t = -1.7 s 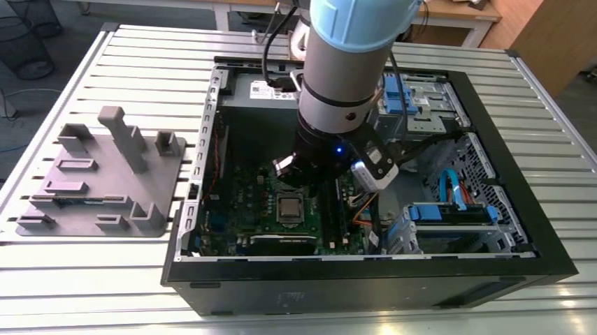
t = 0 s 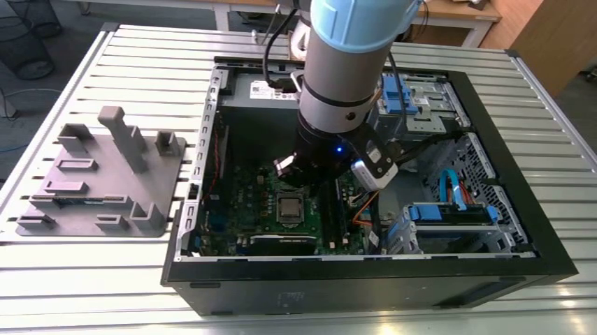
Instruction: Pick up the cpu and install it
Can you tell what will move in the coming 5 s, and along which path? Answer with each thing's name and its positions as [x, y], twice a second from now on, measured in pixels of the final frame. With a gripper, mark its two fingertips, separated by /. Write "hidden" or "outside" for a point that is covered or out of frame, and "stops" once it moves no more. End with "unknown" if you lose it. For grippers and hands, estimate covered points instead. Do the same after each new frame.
gripper: [315, 197]/[314, 197] [315, 197]/[314, 197] [314, 198]/[314, 198] [314, 198]/[314, 198] [313, 198]/[313, 198] [313, 199]/[313, 199] [313, 201]/[312, 201] [313, 204]/[312, 204] [313, 205]/[312, 206] stops

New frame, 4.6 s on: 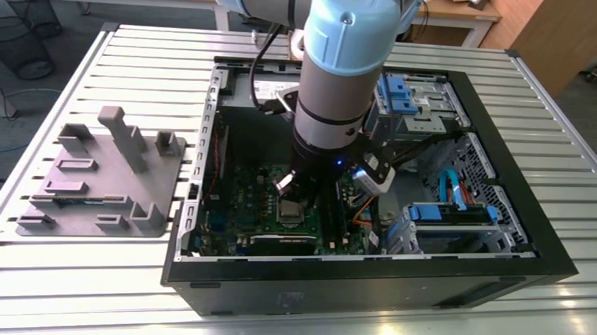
gripper: [312, 208]/[311, 208] [311, 209]/[311, 210] [311, 212]/[311, 212] [311, 214]/[311, 214] [311, 217]/[311, 217] [311, 218]/[311, 218] stops

